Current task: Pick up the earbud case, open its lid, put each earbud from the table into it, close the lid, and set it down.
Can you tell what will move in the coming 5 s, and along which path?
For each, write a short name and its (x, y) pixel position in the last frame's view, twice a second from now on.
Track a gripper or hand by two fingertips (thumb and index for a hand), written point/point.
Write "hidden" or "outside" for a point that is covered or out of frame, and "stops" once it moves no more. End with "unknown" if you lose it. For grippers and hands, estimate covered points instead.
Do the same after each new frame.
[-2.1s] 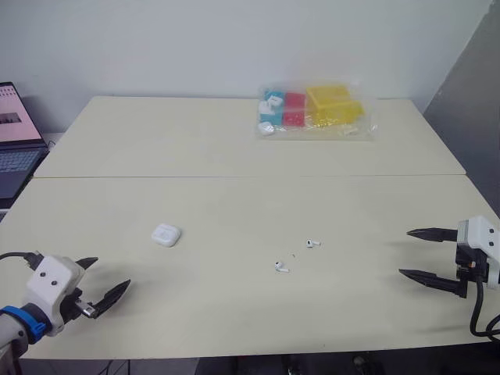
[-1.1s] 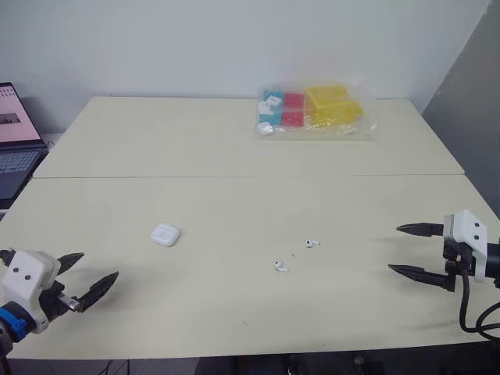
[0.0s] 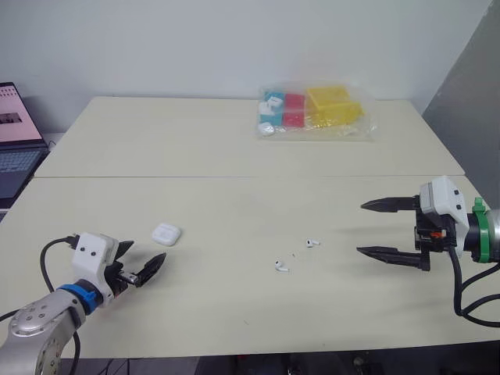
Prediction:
white earbud case: (166, 235) (166, 235) (166, 235) (166, 235) (170, 233) (174, 232) (184, 231) (193, 230) (212, 225) (265, 218) (294, 227)
left gripper: (134, 241)/(166, 252) (135, 243)/(168, 255) (136, 243)/(168, 253) (145, 238)/(177, 247) (152, 234)/(181, 245) (160, 231)/(186, 243) (172, 228)/(194, 241) (184, 226)/(203, 240) (205, 218)/(221, 235) (260, 206)/(272, 233) (291, 210)/(297, 245)
right gripper: (360, 206)/(356, 248) (360, 208)/(357, 251) (358, 211)/(356, 253) (356, 210)/(354, 252) (351, 209)/(349, 252) (346, 209)/(345, 252) (344, 209)/(342, 252) (342, 209)/(340, 252) (342, 208)/(337, 250) (336, 215)/(327, 245) (315, 226)/(304, 243)

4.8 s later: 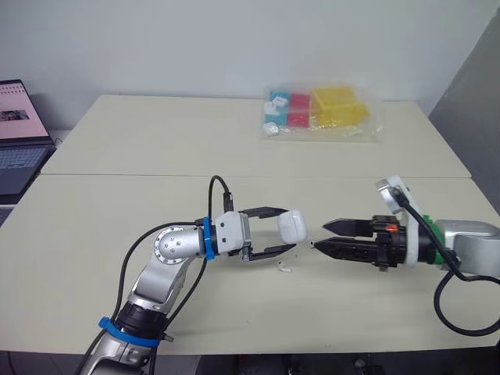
white earbud case: (292, 227) (297, 227) (298, 227) (303, 227) (313, 228) (314, 228) (310, 227) (306, 227) (307, 228) stops
left gripper: (288, 210)/(297, 245) (294, 209)/(298, 245) (297, 209)/(301, 245) (284, 205)/(291, 243) (290, 209)/(298, 247) (297, 212)/(304, 246) (299, 215)/(307, 242) (301, 217)/(309, 238) (303, 219)/(309, 239) (303, 215)/(309, 243) (301, 217)/(306, 244)
right gripper: (322, 226)/(312, 245) (304, 227)/(291, 241) (298, 229)/(289, 236) (303, 227)/(295, 236) (314, 223)/(310, 237) (316, 219)/(313, 236) (312, 218)/(310, 236) (309, 217)/(306, 235) (308, 218)/(306, 236) stops

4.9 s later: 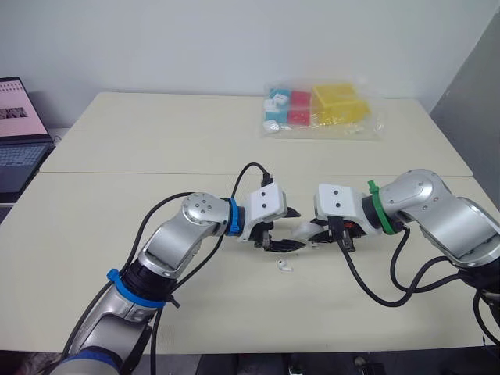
white earbud case: (309, 230) (309, 230) (309, 230) (295, 220) (287, 209) (292, 213) (291, 215) (274, 206) (265, 207) (263, 208) (263, 211)
white earbud: (316, 243) (316, 243) (316, 243) (316, 243) (316, 243) (316, 243) (316, 243) (316, 243) (316, 243) (316, 243) (340, 252)
left gripper: (301, 216)/(306, 245) (300, 223)/(305, 237) (300, 223)/(305, 237) (289, 215)/(294, 227) (281, 207)/(287, 218) (285, 210)/(291, 223) (283, 216)/(289, 230) (267, 209)/(273, 220) (258, 209)/(264, 220) (256, 210)/(262, 221) (256, 213)/(262, 223)
right gripper: (309, 222)/(307, 240) (309, 222)/(307, 240) (308, 220)/(309, 248) (322, 195)/(323, 233) (316, 176)/(313, 222) (298, 173)/(294, 217) (297, 169)/(291, 212) (323, 179)/(317, 220) (314, 212)/(308, 247) (310, 230)/(308, 251) (334, 242)/(333, 260)

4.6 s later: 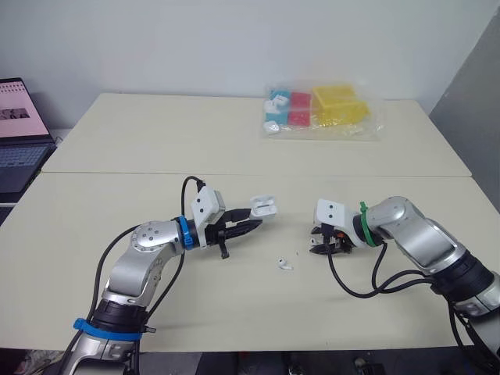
white earbud case: (263, 209) (262, 212) (261, 215) (261, 218) (261, 221) (262, 225) (264, 224) (270, 213) (274, 196) (274, 191) (275, 191)
white earbud: (316, 243) (346, 254) (376, 265) (394, 271) (393, 272) (392, 272) (389, 266) (352, 236) (306, 195) (287, 175) (278, 176)
left gripper: (256, 210)/(262, 221) (255, 213)/(262, 224) (254, 216)/(261, 227) (254, 219)/(260, 230) (254, 223)/(260, 234) (256, 226)/(262, 237) (258, 226)/(264, 236) (263, 215)/(270, 225) (267, 199)/(276, 209) (268, 194)/(277, 203) (269, 193)/(278, 203)
right gripper: (310, 232)/(309, 251) (340, 244)/(339, 262) (370, 256)/(370, 273) (390, 257)/(390, 281) (390, 250)/(391, 282) (385, 259)/(387, 280) (383, 261)/(384, 271) (346, 230)/(345, 241) (302, 189)/(299, 200) (284, 167)/(280, 177) (276, 167)/(271, 177)
human hand: outside outside outside (3, 142)/(44, 167) (4, 142)/(44, 166) (2, 147)/(43, 166) (2, 153)/(44, 166) outside outside outside (43, 157)/(54, 152)

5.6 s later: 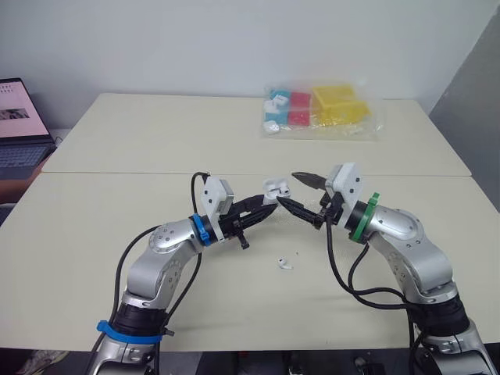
white earbud case: (277, 191) (276, 189) (269, 188) (262, 187) (255, 187) (251, 187) (251, 188) (252, 190) (252, 195) (252, 197) (259, 198)
white earbud: (283, 190) (283, 187) (276, 186) (269, 185) (262, 185) (257, 184) (258, 185) (259, 187) (259, 191) (259, 195) (266, 196)
white earbud: (284, 264) (284, 264) (284, 264) (284, 264) (284, 264) (285, 264) (309, 268) (367, 277) (380, 278) stops
left gripper: (270, 195)/(278, 205) (269, 191)/(277, 201) (262, 190)/(271, 200) (256, 190)/(265, 199) (249, 190)/(258, 199) (245, 189)/(253, 199) (245, 190)/(254, 200) (245, 192)/(254, 202) (245, 196)/(254, 205) (245, 199)/(254, 209) (253, 201)/(262, 210)
right gripper: (291, 173)/(276, 197) (303, 178)/(290, 202) (316, 205)/(306, 239) (312, 225)/(304, 265) (291, 236)/(282, 271) (281, 250)/(274, 271) (299, 263)/(299, 273) (356, 274)/(359, 284) (368, 272)/(375, 292) (370, 257)/(374, 288) (371, 262)/(374, 291)

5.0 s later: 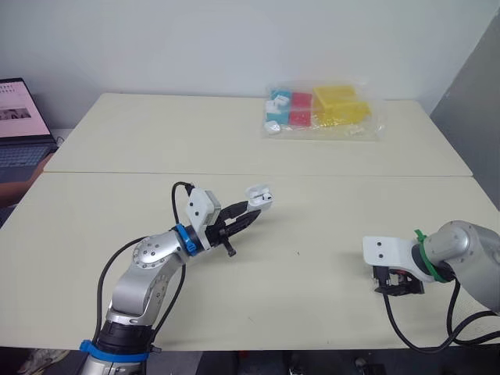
white earbud case: (259, 198) (259, 198) (259, 198) (263, 189) (267, 180) (269, 174) stops
white earbud: (266, 196) (266, 196) (266, 196) hidden hidden hidden hidden hidden hidden hidden (280, 171)
white earbud: (377, 278) (376, 278) (376, 277) (336, 238) (296, 198) (267, 171) (262, 167) (265, 168) (265, 170) (267, 172) (269, 174)
left gripper: (253, 201)/(262, 210) (253, 201)/(262, 210) (253, 201)/(262, 209) (256, 192)/(265, 201) (260, 183)/(269, 193) (262, 177)/(271, 187) stops
right gripper: (371, 262)/(374, 291) (372, 271)/(374, 284) (372, 273)/(373, 280) (333, 233)/(332, 241) (294, 192)/(290, 202) (265, 165)/(260, 175) (259, 162)/(254, 171) (263, 163)/(258, 172) (263, 165)/(255, 176) (268, 163)/(244, 190) (283, 159)/(259, 187)

